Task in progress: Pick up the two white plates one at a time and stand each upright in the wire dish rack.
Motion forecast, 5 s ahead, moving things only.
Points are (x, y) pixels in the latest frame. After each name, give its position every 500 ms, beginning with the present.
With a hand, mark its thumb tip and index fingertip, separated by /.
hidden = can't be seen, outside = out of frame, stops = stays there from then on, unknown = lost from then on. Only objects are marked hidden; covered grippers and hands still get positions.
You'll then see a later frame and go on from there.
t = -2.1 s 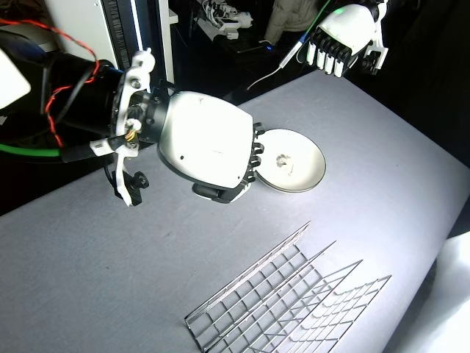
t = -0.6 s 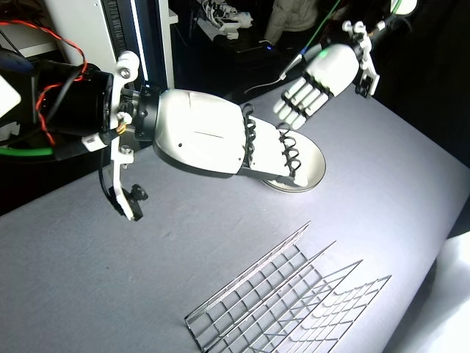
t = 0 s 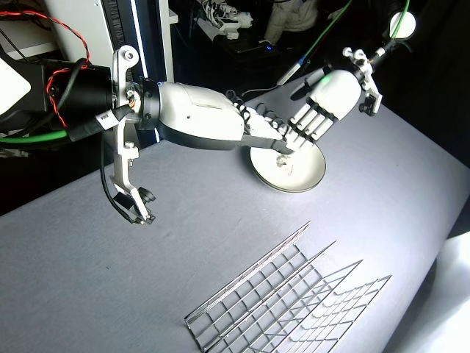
white plate: (288, 160) (288, 160) (288, 160) (284, 161) (275, 165) stops
left robot hand: (220, 125)/(288, 129) (217, 124)/(296, 130) (207, 138)/(296, 135) (207, 149)/(296, 140) (213, 159)/(296, 147) (222, 192)/(295, 149) (231, 190)/(292, 151) (236, 190)/(287, 152) (243, 187)/(283, 154) (251, 183)/(279, 156) (257, 179)/(278, 156)
right robot hand: (292, 98)/(280, 138) (296, 104)/(286, 143) (296, 107)/(286, 146) (291, 112)/(281, 150) (277, 121)/(271, 158) (276, 122)/(271, 159) (276, 122)/(271, 159) (276, 122)/(271, 159) (276, 122)/(271, 159) (277, 122)/(272, 159) (280, 119)/(276, 157)

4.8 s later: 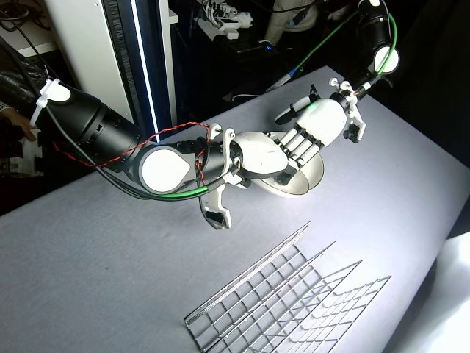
white plate: (274, 164) (275, 163) (281, 159) (295, 148) (314, 136) (329, 144) (341, 179) (319, 234) (293, 287) (282, 308) (278, 311)
left robot hand: (256, 181)/(277, 157) (260, 176)/(280, 154) (269, 174)/(290, 151) (279, 155)/(305, 130) (299, 133)/(328, 118) (314, 135)/(345, 123) (328, 157)/(360, 151) (308, 204)/(343, 211) (284, 251)/(318, 269) (272, 271)/(300, 293) (267, 272)/(299, 298)
right robot hand: (277, 122)/(272, 159) (286, 115)/(283, 155) (300, 103)/(302, 143) (328, 88)/(342, 129) (338, 74)/(351, 123) (340, 72)/(353, 122) (329, 79)/(344, 124) (326, 83)/(340, 126) (322, 88)/(333, 130) (306, 99)/(311, 141) (300, 105)/(304, 147)

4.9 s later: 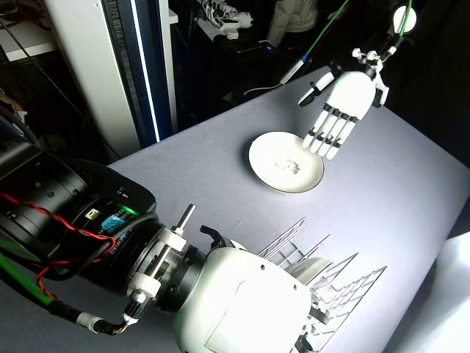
white plate: (286, 162) (286, 162) hidden hidden hidden (300, 163) (300, 163) (300, 163) (300, 163) (300, 161) (295, 160)
left robot hand: (267, 274)/(295, 296) (267, 266)/(316, 302) (277, 229)/(343, 255) (294, 173)/(374, 172) (278, 171)/(351, 150) (254, 183)/(314, 143) (260, 186)/(313, 146) (265, 189)/(312, 150) (270, 188)/(310, 154) (280, 173)/(304, 153) (280, 169)/(301, 150)
right robot hand: (300, 104)/(305, 146) (296, 109)/(300, 150) (293, 111)/(299, 150) (291, 111)/(300, 149) (290, 111)/(300, 149) (289, 111)/(299, 149) (289, 111)/(298, 149) (289, 111)/(298, 149) (289, 111)/(298, 149) (291, 110)/(300, 148) (301, 106)/(309, 147)

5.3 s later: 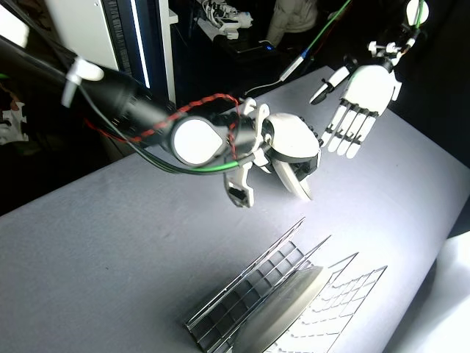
white plate: (282, 314) (282, 314) (282, 314) (284, 315) (290, 320) (290, 320) (295, 321) (302, 322) (310, 323) stops
white plate: (288, 162) (295, 132) (303, 134) (307, 179) (319, 201) (316, 229) (309, 248) (300, 260) (291, 272) stops
wire dish rack: (286, 301) (286, 301) (286, 301) (289, 303) (297, 313) (297, 313) (301, 311) (306, 310) (312, 308) stops
left robot hand: (275, 170)/(297, 149) (281, 136)/(307, 120) (290, 125)/(319, 114) (295, 157)/(329, 154) (307, 173)/(342, 179) (306, 196)/(340, 207) (300, 213)/(335, 224) (291, 226)/(327, 234) (282, 238)/(319, 243) stops
right robot hand: (311, 103)/(321, 146) (330, 88)/(346, 129) (337, 77)/(350, 124) (328, 88)/(342, 126) (328, 89)/(341, 128) (326, 89)/(340, 129) (326, 89)/(339, 129) (325, 89)/(338, 129) stops

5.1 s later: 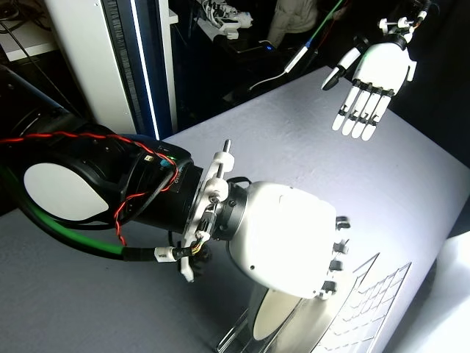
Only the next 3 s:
white plate: (312, 322) (311, 322) (315, 317) (306, 325) (298, 335) (299, 339) (299, 339)
white plate: (289, 272) (289, 269) (296, 260) (296, 259) (297, 264) (301, 269) (302, 269)
wire dish rack: (313, 305) (313, 305) (312, 299) (311, 295) (312, 297) (314, 302) (314, 302)
left robot hand: (279, 238)/(316, 243) (278, 235)/(316, 240) (288, 229)/(323, 233) (285, 219)/(347, 234) (290, 198)/(378, 229) (303, 171)/(404, 213) (293, 119)/(364, 141)
right robot hand: (323, 89)/(335, 129) (322, 89)/(335, 129) (320, 89)/(331, 129) (321, 89)/(331, 129) (320, 89)/(330, 128) (319, 88)/(329, 128) (311, 80)/(321, 117)

